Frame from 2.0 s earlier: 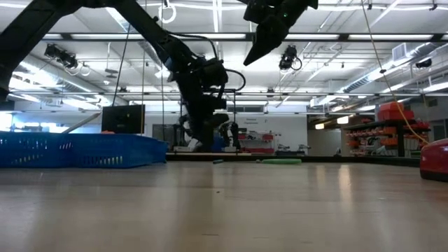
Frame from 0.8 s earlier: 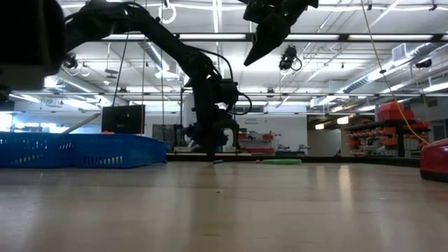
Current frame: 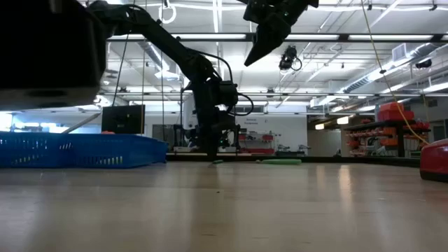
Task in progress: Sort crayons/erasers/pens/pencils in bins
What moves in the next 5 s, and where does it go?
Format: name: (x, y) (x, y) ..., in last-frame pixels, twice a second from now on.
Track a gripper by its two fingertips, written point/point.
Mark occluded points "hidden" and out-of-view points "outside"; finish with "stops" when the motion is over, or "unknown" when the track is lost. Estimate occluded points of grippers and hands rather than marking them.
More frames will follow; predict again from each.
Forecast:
robot's left gripper: (213, 159)/(213, 159) (217, 154)/(217, 154) (206, 154)/(206, 154) (214, 155)/(214, 155) (223, 153)/(223, 153) (223, 160)/(223, 160) (212, 163)/(212, 163) (198, 165)/(198, 165) (183, 153)/(183, 152) (188, 112)/(188, 112) (180, 80)/(180, 79)
robot's right gripper: (246, 62)/(244, 64) (246, 63)/(245, 64) (247, 63)/(246, 65) (247, 64)/(246, 65) (247, 64)/(246, 65) (247, 64)/(246, 65) (247, 63)/(246, 65) (248, 64)/(246, 65) (248, 64)/(246, 65) (261, 95)/(258, 96) (246, 111)/(242, 109)

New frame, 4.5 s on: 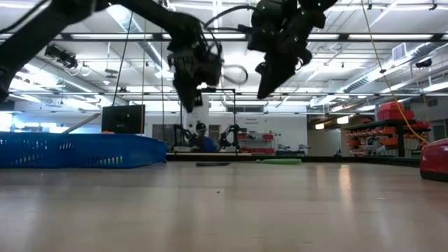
dark blue pen: (213, 164) (215, 164) (217, 164) (218, 165) (217, 165) (219, 142) (222, 86) (219, 42) (215, 19) stops
robot's left gripper: (188, 112)/(188, 112) (180, 80)/(180, 79) (162, 93)/(162, 92) (174, 91)/(174, 91) (173, 91)/(173, 91) (172, 91)/(172, 91) (176, 85)/(176, 85) (188, 53)/(187, 53) (207, 34)/(203, 30) (213, 16)/(210, 10) (216, 18)/(214, 13)
robot's right gripper: (261, 95)/(258, 96) (246, 111)/(242, 109) (226, 142)/(222, 141) (226, 165)/(221, 164) (232, 166)/(229, 165) (229, 161)/(227, 161) (230, 97)/(229, 97) (229, 27)/(228, 28) (223, 23)/(222, 24) (223, 30)/(222, 32) (221, 28)/(220, 29)

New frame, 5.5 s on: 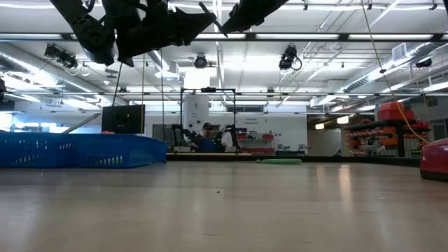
dark blue pen: (214, 20) (212, 28) (186, 66) (160, 91) (133, 115) (115, 132) hidden hidden hidden hidden hidden
robot's left gripper: (215, 16)/(215, 15) (214, 26)/(213, 26) (188, 64)/(188, 63) (151, 100)/(153, 100) (132, 109)/(133, 109) (109, 123)/(112, 124) (113, 128)/(116, 130) (153, 114)/(154, 114) (166, 98)/(167, 98) (177, 105)/(176, 106) (177, 130)/(174, 131)
robot's right gripper: (221, 28)/(220, 29) (230, 36)/(228, 38) (248, 52)/(246, 56) (271, 112)/(268, 115) (257, 128)/(256, 130) (257, 126)/(254, 128) (243, 118)/(241, 120) (224, 102)/(223, 104) (211, 85)/(212, 86) (226, 109)/(226, 110) (255, 134)/(255, 134)

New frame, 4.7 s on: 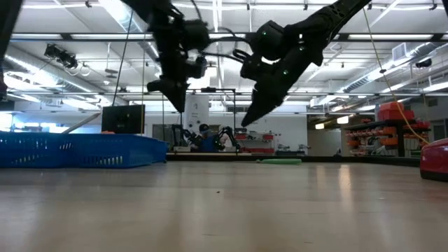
dark pen with grey end: hidden hidden hidden hidden hidden (164, 162) (172, 162) (181, 162) (196, 163) stops
blue plastic basket: (112, 150) (112, 150) (112, 150) (110, 150) (105, 150) stops
robot's left gripper: (181, 111)/(180, 112) (179, 137)/(174, 138) (181, 144)/(171, 146) (169, 154)/(160, 156) (168, 163)/(158, 165) (167, 162)/(158, 164) (166, 164)/(165, 165) (181, 162)/(180, 163) (205, 156)/(205, 156) (199, 129)/(199, 129) (168, 45)/(168, 45)
robot's right gripper: (240, 123)/(240, 124) (263, 138)/(262, 138) (304, 146)/(301, 148) (305, 145)/(302, 148) (305, 145)/(302, 148) (305, 145)/(301, 148) (314, 146)/(311, 149) (325, 144)/(321, 147) (311, 87)/(308, 91) (301, 61)/(299, 65) (309, 109)/(306, 111)

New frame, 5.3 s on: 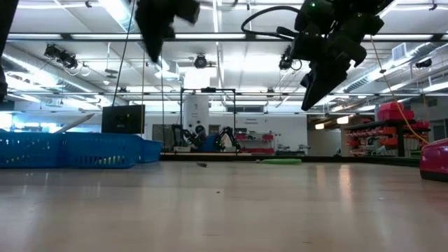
blue plastic basket: (32, 149) (32, 149) (35, 149) (37, 149) (42, 149) (49, 149) stops
robot's left gripper: (155, 60)/(154, 60) (121, 128)/(120, 128) (135, 136)/(134, 136) (97, 129)/(97, 129) (83, 123)/(83, 123) (80, 122)/(79, 122) (97, 108)/(96, 108) (145, 97)/(144, 97) (181, 80)/(181, 80) (183, 53)/(183, 52) (167, 46)/(166, 46)
robot's right gripper: (307, 107)/(304, 109) (300, 102)/(298, 105) (300, 102)/(298, 105) (302, 103)/(299, 106) (302, 103)/(299, 106) (302, 103)/(299, 106) (302, 103)/(299, 106) (268, 85)/(268, 88) (224, 118)/(226, 120) (185, 133)/(189, 135) (204, 158)/(209, 158)

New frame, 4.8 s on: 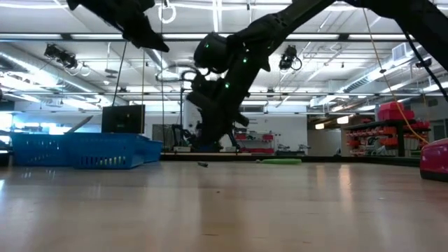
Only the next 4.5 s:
dark pen with grey end: (203, 165) (203, 165) (203, 165) (202, 164) (201, 164) (199, 164) (196, 157) (189, 139) (182, 120) (184, 91)
robot's left gripper: (169, 51)/(168, 51) (167, 45)/(166, 45) (166, 45)/(166, 44) (166, 41)/(165, 41) (166, 40)/(165, 40) (167, 37)/(167, 37) (168, 37)/(167, 37) (169, 34)/(169, 34) (162, 49)/(162, 49) (159, 40)/(158, 39)
robot's right gripper: (197, 144)/(202, 145) (199, 155)/(204, 155) (198, 155)/(206, 155) (197, 155)/(205, 156) (197, 164)/(205, 164) (200, 165)/(207, 166) (203, 165)/(206, 165) (191, 151)/(193, 151) (193, 123)/(195, 123) (186, 106)/(188, 106)

